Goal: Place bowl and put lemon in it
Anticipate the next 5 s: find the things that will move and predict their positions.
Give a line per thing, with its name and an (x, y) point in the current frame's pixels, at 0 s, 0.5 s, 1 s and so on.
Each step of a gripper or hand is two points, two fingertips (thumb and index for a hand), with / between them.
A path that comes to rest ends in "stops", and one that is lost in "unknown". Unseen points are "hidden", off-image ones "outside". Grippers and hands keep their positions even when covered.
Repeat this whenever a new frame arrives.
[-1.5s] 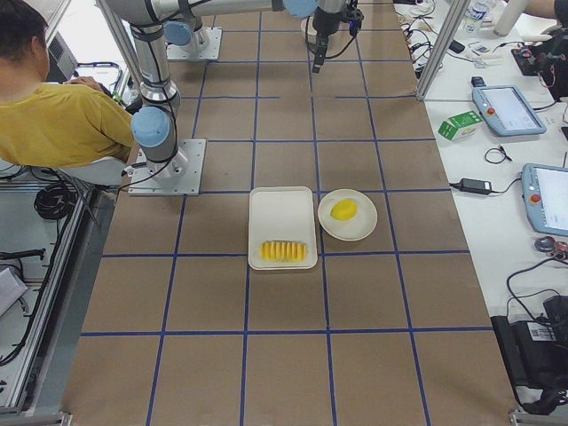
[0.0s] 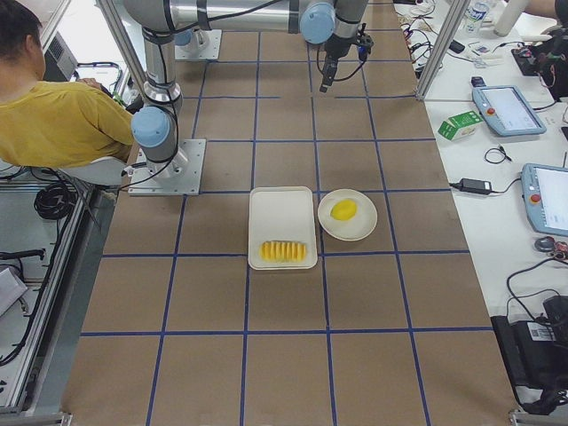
robot's right gripper: (325, 74)/(323, 91) (326, 75)/(324, 92) (326, 73)/(324, 90) (326, 68)/(324, 85) (325, 70)/(323, 87) (325, 73)/(323, 90) (336, 94)/(335, 112) (346, 134)/(351, 155) (349, 163)/(358, 185) (350, 186)/(360, 207) (347, 196)/(357, 218)

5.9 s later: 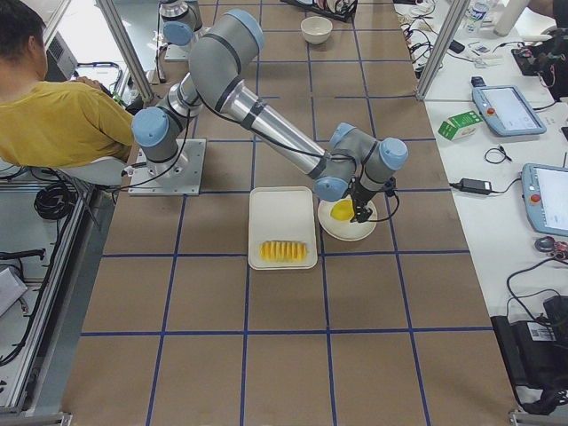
yellow lemon: (343, 209) (343, 209) (343, 209) (343, 209) (341, 206) (336, 190) (331, 161) (327, 132) (325, 113) (322, 104) (319, 97)
human hand on the right: outside outside outside (529, 12)/(524, 9) (524, 23)/(519, 19) (522, 28)/(517, 25) (522, 29)/(518, 27) (523, 31)/(519, 28) stops
robot's left gripper: outside outside outside outside outside/(319, 7) (318, 9)/(319, 20) (316, 16)/(316, 25) (315, 22)/(315, 24) (320, 25)/(320, 25) (321, 38)/(321, 38) (316, 62)/(316, 62)
robot's right gripper: (343, 199)/(352, 221) (342, 200)/(351, 222) (342, 200)/(351, 221) (343, 203)/(348, 218) (341, 201)/(347, 217) (336, 186)/(341, 202) (333, 156)/(336, 172) (331, 121)/(332, 137) (328, 104)/(330, 119) (326, 102)/(328, 117) (324, 95)/(325, 110)

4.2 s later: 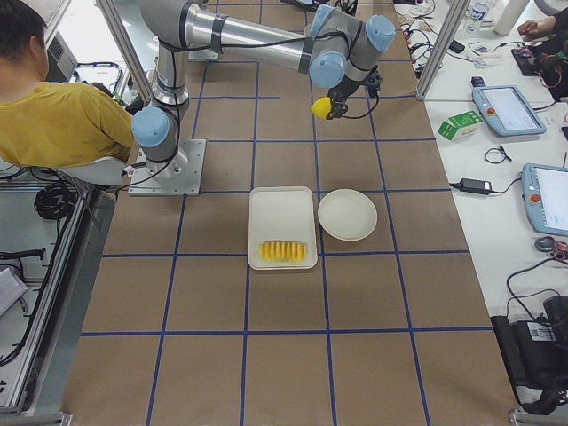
yellow lemon: (323, 107) (321, 100) (318, 93) (316, 85) (314, 78) (313, 74) (311, 76) (312, 80) (314, 86) stops
human hand on the right: (524, 32)/(519, 29) (524, 33)/(519, 30) (524, 34)/(519, 31) (524, 35)/(519, 32) (524, 35)/(519, 32) (526, 39)/(521, 37) (532, 51)/(528, 52) outside outside outside outside
robot's left gripper: (321, 29)/(321, 29) (319, 51)/(319, 51) (313, 68)/(313, 68) (311, 74)/(311, 74) (316, 59)/(319, 66) (317, 16)/(317, 27) outside outside outside stops
robot's right gripper: (327, 102)/(328, 118) (325, 101)/(327, 116) (322, 89)/(324, 103) (320, 82)/(321, 96) (319, 74)/(320, 87) (319, 69)/(319, 80) (317, 71)/(317, 83) (313, 75)/(313, 86) (311, 74)/(311, 87) (317, 64)/(317, 81) (329, 68)/(326, 86)

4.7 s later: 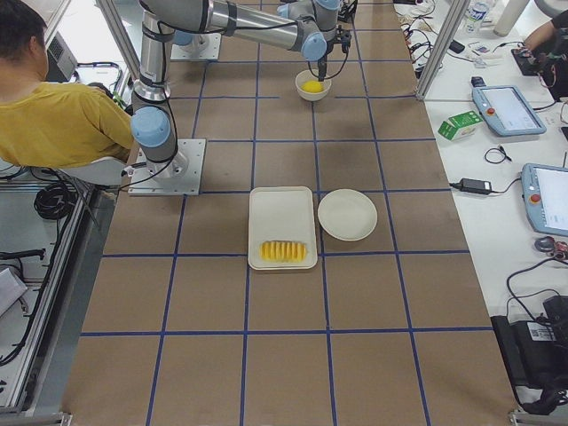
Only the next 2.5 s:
robot's right gripper: (321, 63)/(321, 80) (327, 77)/(323, 94) (318, 84)/(312, 99) (316, 71)/(311, 87) (315, 66)/(310, 82) (315, 65)/(310, 81)

